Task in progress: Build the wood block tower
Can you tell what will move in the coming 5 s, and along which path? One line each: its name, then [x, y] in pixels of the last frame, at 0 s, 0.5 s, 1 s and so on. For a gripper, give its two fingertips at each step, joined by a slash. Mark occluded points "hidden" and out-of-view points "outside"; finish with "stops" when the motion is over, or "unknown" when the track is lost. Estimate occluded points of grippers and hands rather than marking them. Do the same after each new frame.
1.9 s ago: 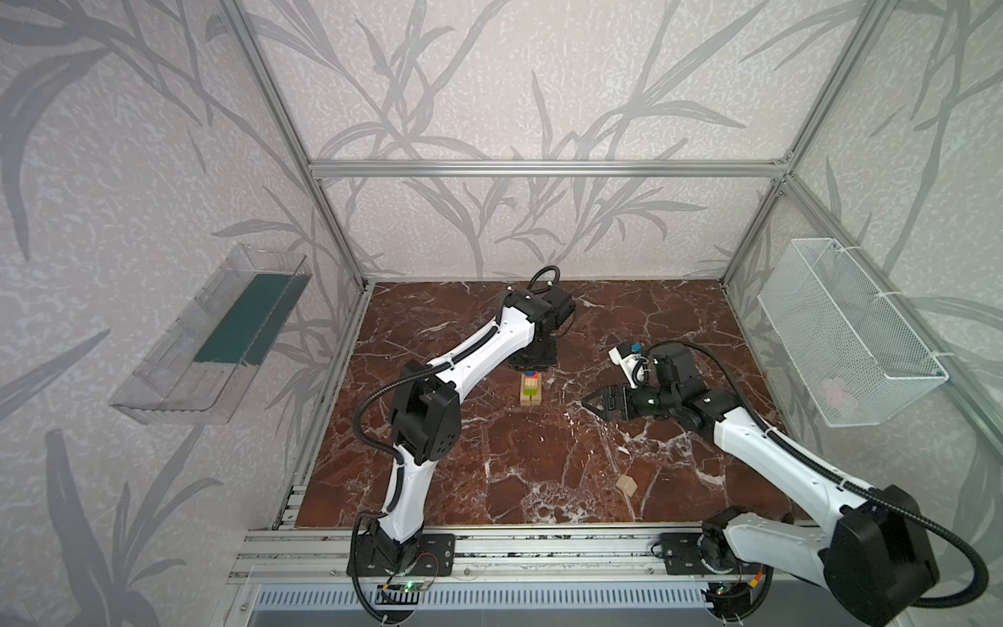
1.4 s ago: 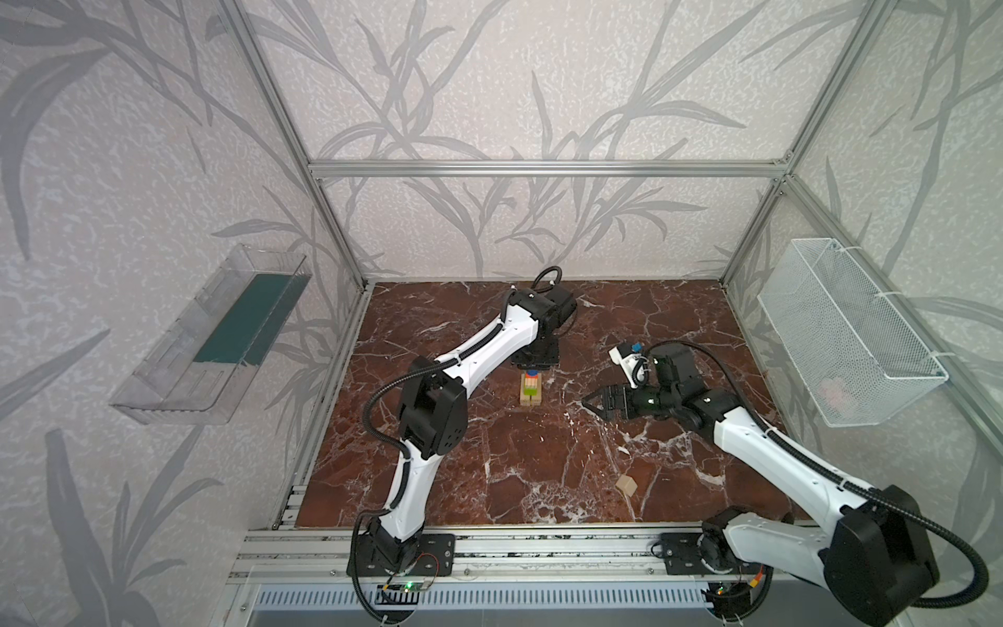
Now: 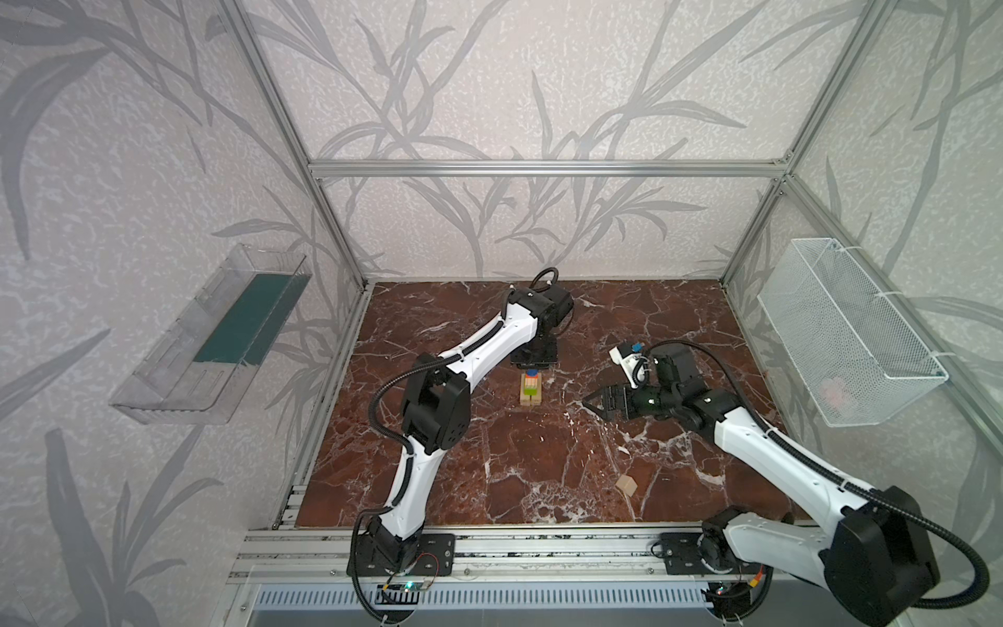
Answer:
robot's left gripper: [529, 369]/[538, 369] [529, 369]/[538, 369] [528, 368]/[539, 368] [526, 368]/[540, 368] [526, 367]/[540, 367] [527, 367]/[540, 367] [524, 362]/[542, 362] [502, 385]/[531, 383] [486, 408]/[520, 403] stops
robot's right gripper: [583, 402]/[608, 397] [583, 401]/[609, 396] [583, 401]/[609, 396] [583, 401]/[609, 396] [583, 401]/[609, 396] [584, 401]/[609, 396] [590, 406]/[620, 403] [606, 437]/[641, 438] [607, 481]/[641, 478] [602, 496]/[631, 488] [608, 491]/[637, 480]

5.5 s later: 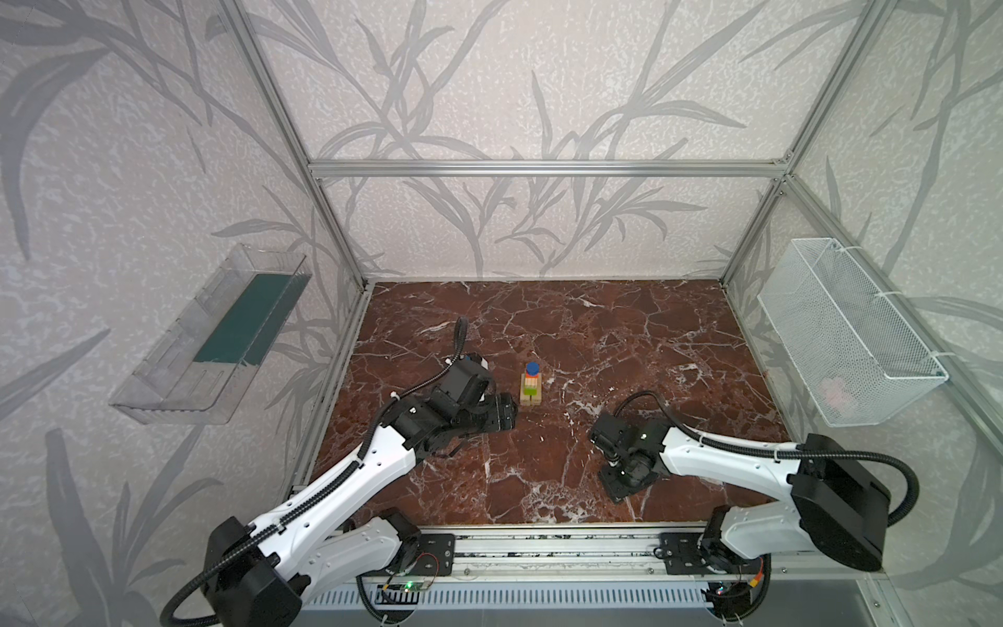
robot's left gripper: [481, 414]/[516, 409] [482, 415]/[517, 410] [482, 414]/[517, 409] [468, 412]/[503, 404] [447, 410]/[482, 399] [434, 406]/[470, 394] [429, 405]/[466, 393] stops
robot's right gripper: [608, 494]/[629, 482] [611, 492]/[628, 482] [614, 490]/[625, 483] [585, 450]/[594, 440] [552, 399]/[556, 387] [537, 369]/[538, 357] stops

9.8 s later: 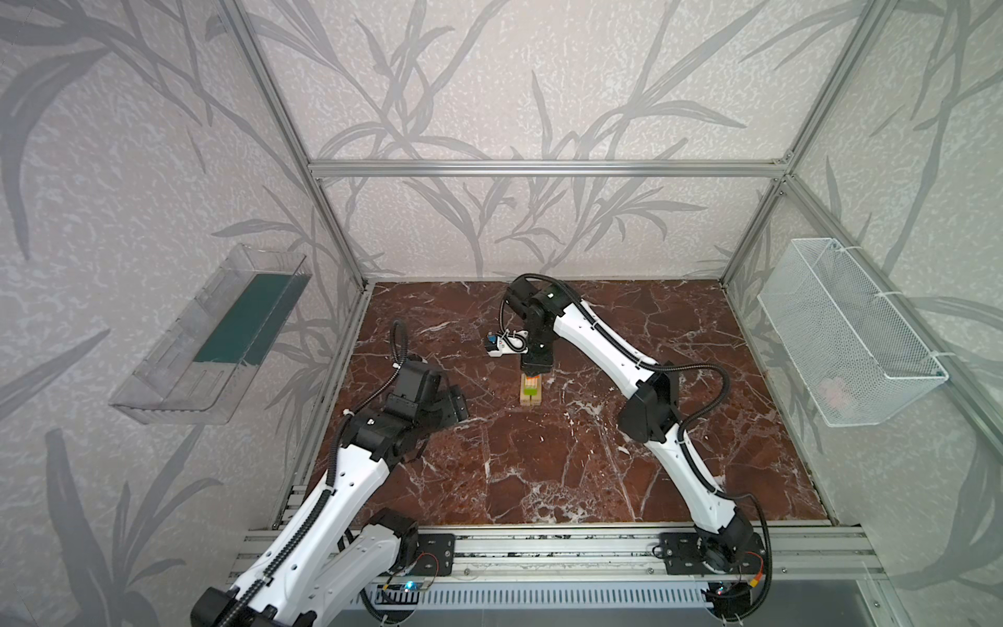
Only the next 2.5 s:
robot's left gripper: [429, 414]/[464, 400] [426, 410]/[464, 394] [373, 394]/[412, 370] [375, 395]/[415, 382] [387, 369]/[425, 361] [384, 369]/[423, 359]
robot's right gripper: [529, 377]/[529, 356] [530, 358]/[536, 320] [622, 367]/[657, 350] [662, 385]/[703, 387] [646, 368]/[684, 366] [644, 366]/[681, 362]

